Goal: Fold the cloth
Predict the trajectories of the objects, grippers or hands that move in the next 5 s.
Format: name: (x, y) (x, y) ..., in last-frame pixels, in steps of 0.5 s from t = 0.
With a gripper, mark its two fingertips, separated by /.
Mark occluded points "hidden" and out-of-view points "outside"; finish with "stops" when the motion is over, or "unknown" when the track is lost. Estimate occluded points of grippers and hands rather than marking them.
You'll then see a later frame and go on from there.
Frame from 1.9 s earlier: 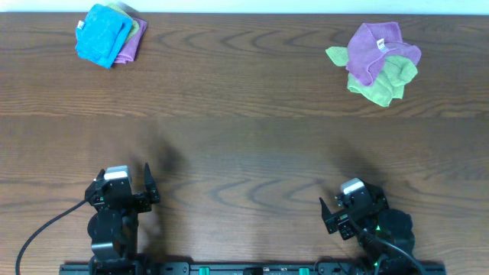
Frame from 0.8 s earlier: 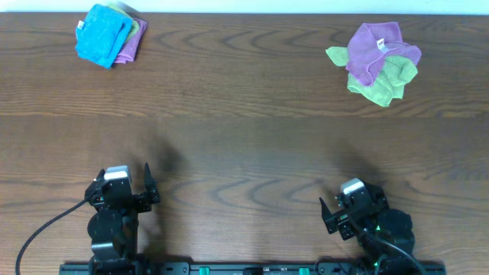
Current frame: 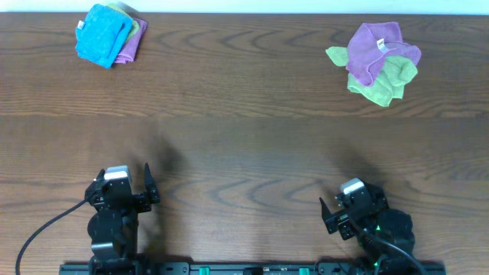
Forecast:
purple cloth: (380, 51) (380, 51) (380, 51) (380, 51) (380, 51) (380, 51) (380, 51) (380, 51) (380, 51) (362, 60) (319, 84)
robot's right gripper: (322, 200)/(357, 183) (322, 187)/(360, 174) (333, 167)/(355, 175) (322, 133)/(348, 143) (363, 89)/(389, 101) (365, 68)/(389, 76) (346, 59)/(366, 64) (348, 70)/(368, 78) (353, 66)/(370, 73) (359, 73)/(359, 73) (343, 41)/(343, 41)

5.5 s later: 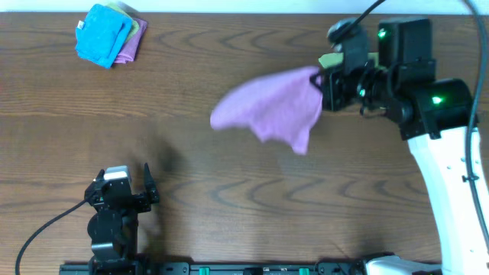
purple cloth: (275, 107) (301, 130) (296, 95) (266, 108) (238, 135) (238, 135) (238, 135) (247, 144) (250, 148) stops
robot's right gripper: (311, 86)/(311, 86) (238, 141)/(238, 141) (280, 83)/(280, 83) (228, 111)/(245, 98) (264, 122)/(284, 109) (284, 134)/(284, 134) (285, 133)/(285, 133) (298, 176)/(298, 176) (285, 105)/(285, 105) (269, 104)/(269, 104) (265, 101)/(265, 101)

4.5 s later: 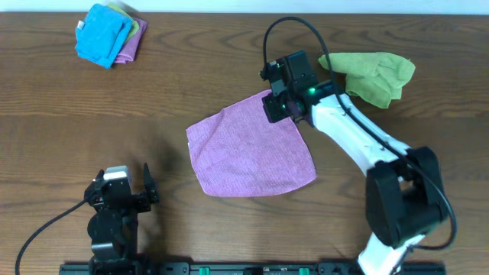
purple cloth: (250, 148) (250, 148) (250, 147) (263, 130) stops
robot's left gripper: (105, 171)/(145, 165) (105, 171)/(145, 165) (105, 171)/(145, 165) (107, 170)/(148, 166) (109, 171)/(148, 164) (140, 162)/(176, 167) (164, 157)/(197, 177) (159, 154)/(185, 157) (180, 146)/(200, 142) (198, 154)/(218, 148) (200, 154)/(221, 148)
robot's right gripper: (269, 104)/(269, 104) (265, 101)/(265, 101) (267, 101)/(267, 101) (297, 89)/(297, 89) (286, 97)/(305, 95) (303, 53)/(342, 45) (306, 80)/(340, 70) (319, 76)/(356, 67) (326, 77)/(363, 70) (337, 77)/(373, 73) (334, 78)/(371, 73)

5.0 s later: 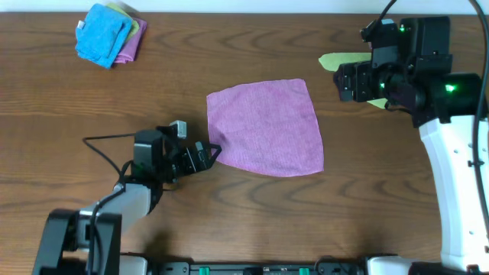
purple cloth: (264, 127) (265, 127) (269, 126) (272, 126) (271, 129) stops
robot's left gripper: (200, 154)/(221, 148) (212, 145)/(232, 139) (230, 145)/(247, 141) (243, 129)/(254, 125) (236, 156)/(251, 147) (225, 159)/(245, 153) (232, 156)/(255, 154) (240, 178)/(260, 172) (241, 182)/(261, 174) (237, 170)/(259, 165) (239, 163)/(263, 159)

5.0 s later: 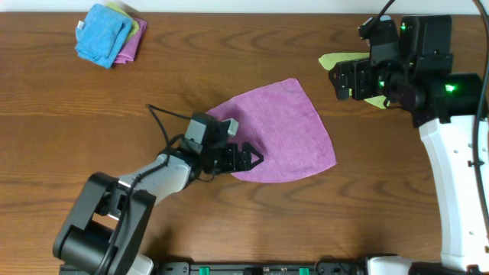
purple cloth: (272, 133) (274, 133) (275, 134) (278, 131) (279, 129) (280, 127) (280, 126) (279, 129) (275, 136) stops
robot's left gripper: (239, 163)/(263, 159) (249, 178)/(271, 172) (251, 185)/(272, 177) (260, 171)/(278, 165) (266, 160)/(282, 156) (266, 157)/(282, 154) (272, 142)/(288, 140) (269, 158)/(284, 153) (257, 198)/(277, 190) (248, 193)/(269, 189) (233, 135)/(233, 134)
robot's right gripper: (330, 75)/(368, 68) (330, 75)/(368, 68) (330, 75)/(368, 68) (330, 75)/(368, 68) (330, 75)/(368, 68) (330, 75)/(368, 68) (330, 75)/(368, 68) (332, 75)/(372, 67) (334, 70)/(376, 62) (337, 69)/(374, 61) (352, 89)/(352, 89)

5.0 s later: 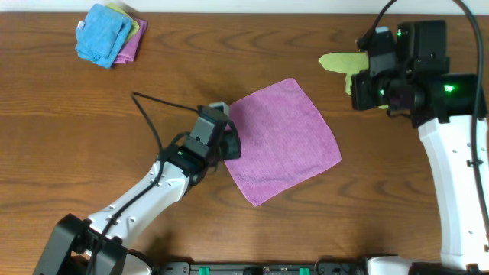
purple cloth: (274, 140) (274, 140) (274, 140) (274, 140) (269, 141) (267, 142) (263, 142) (251, 143) (247, 145) (246, 148) (245, 150)
robot's left gripper: (235, 137)/(236, 137) (219, 121)/(219, 121) (219, 123)/(220, 123) (219, 123)/(220, 123) (211, 115)/(212, 115) (215, 113)/(215, 113) (213, 119)/(214, 119) (186, 105)/(187, 104) (183, 98)/(184, 98) (176, 97)/(176, 97) (179, 110)/(179, 110)
robot's right gripper: (353, 87)/(353, 87) (325, 139)/(325, 139) (330, 152)/(330, 152) (331, 152)/(331, 152) (320, 155)/(320, 155) (310, 158)/(310, 158) (310, 158)/(310, 158) (299, 166)/(299, 166) (275, 178)/(275, 178) (280, 185)/(280, 185) (298, 190)/(298, 190)

